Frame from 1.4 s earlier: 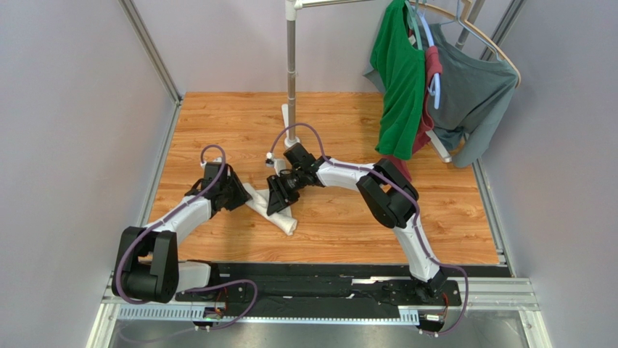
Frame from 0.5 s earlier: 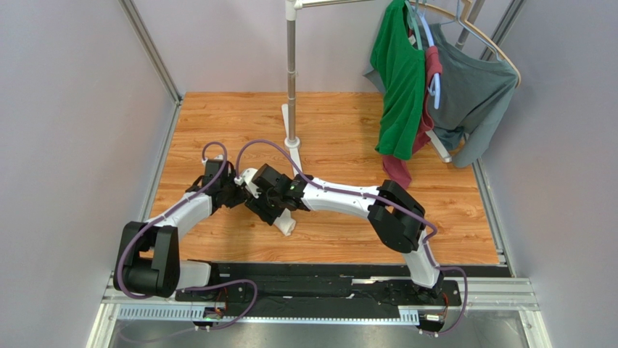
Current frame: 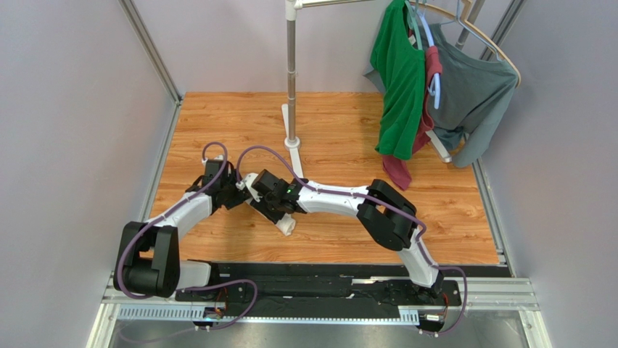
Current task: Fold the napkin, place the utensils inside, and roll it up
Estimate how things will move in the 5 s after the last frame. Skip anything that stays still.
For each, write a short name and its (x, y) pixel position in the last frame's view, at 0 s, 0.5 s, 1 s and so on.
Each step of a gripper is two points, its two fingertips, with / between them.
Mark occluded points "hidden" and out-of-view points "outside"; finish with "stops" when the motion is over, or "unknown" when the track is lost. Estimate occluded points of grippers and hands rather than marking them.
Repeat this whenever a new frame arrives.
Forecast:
robot's right gripper: (270, 218)/(274, 212) (271, 214)/(274, 212) (269, 216)/(271, 215) (266, 218)/(271, 216) (267, 205)/(279, 195) (256, 220)/(265, 205) (264, 221)/(271, 210) (267, 216)/(270, 212) (266, 216)/(269, 215) (266, 215)/(268, 215) (264, 208)/(274, 205)

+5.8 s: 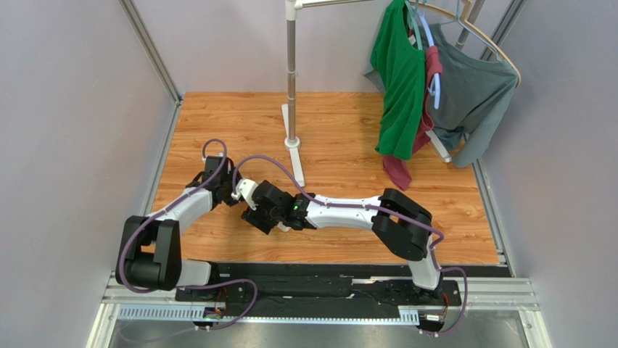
robot's left gripper: (244, 198)/(251, 193) (245, 198)/(252, 193) (237, 197)/(250, 189) (230, 200)/(244, 192) (236, 201)/(248, 193) (241, 199)/(248, 194) (242, 198)/(248, 194) (242, 198)/(248, 194) (239, 200)/(250, 192) (234, 194)/(247, 186) (237, 199)/(249, 191)
robot's right gripper: (258, 222)/(268, 206) (264, 221)/(271, 207) (267, 213)/(270, 208) (267, 210)/(270, 207) (264, 212)/(266, 211) (261, 212)/(269, 209) (258, 215)/(269, 202) (263, 222)/(271, 207) (267, 218)/(271, 211) (269, 211)/(272, 208) (265, 211)/(269, 209)

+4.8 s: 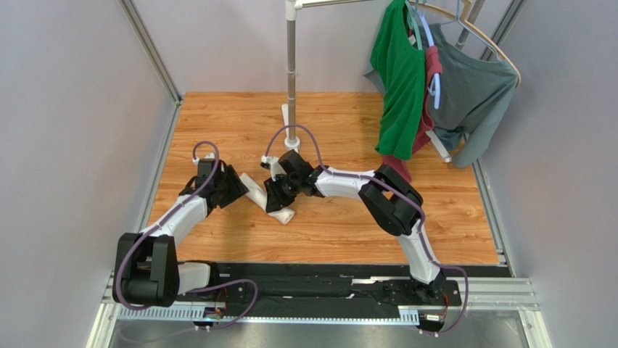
robot's left gripper: (235, 197)/(248, 189) (239, 198)/(249, 191) (241, 195)/(249, 190) (238, 194)/(249, 187) (230, 191)/(242, 182) stops
robot's right gripper: (267, 211)/(270, 208) (265, 211)/(269, 210) (264, 211)/(276, 205) (269, 211)/(282, 203) (251, 215)/(263, 199) (253, 215)/(263, 201) (257, 212)/(266, 198) (260, 211)/(271, 195) (264, 204)/(274, 188) (269, 200)/(273, 197) (270, 201)/(272, 200)

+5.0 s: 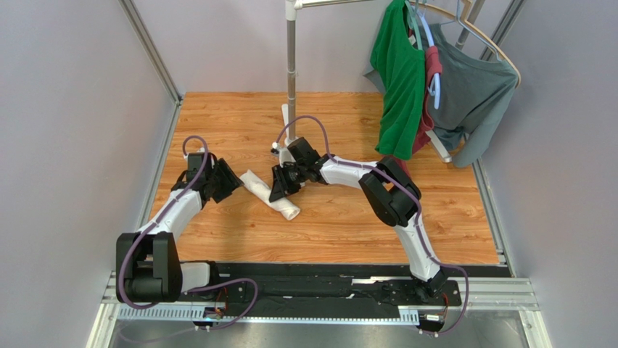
rolled white napkin: (269, 195) (266, 201) (264, 201) (263, 201) hidden hidden hidden hidden hidden (247, 166) (247, 166)
robot's left gripper: (231, 192)/(242, 183) (234, 195)/(244, 187) (240, 191)/(243, 189) (241, 190)/(243, 189) (241, 190)/(243, 189) (241, 190)/(243, 189) (239, 190)/(244, 186) (214, 190)/(227, 176) (189, 180)/(204, 165) (181, 181)/(198, 167) (181, 181)/(199, 167)
robot's right gripper: (270, 200)/(273, 199) (263, 206)/(266, 206) (260, 206)/(267, 207) (262, 196)/(275, 189) (255, 217)/(264, 202) (262, 214)/(268, 202) (263, 207)/(268, 200) (259, 200)/(263, 195) (253, 184)/(257, 180) (247, 170)/(253, 165) (244, 179)/(259, 166)

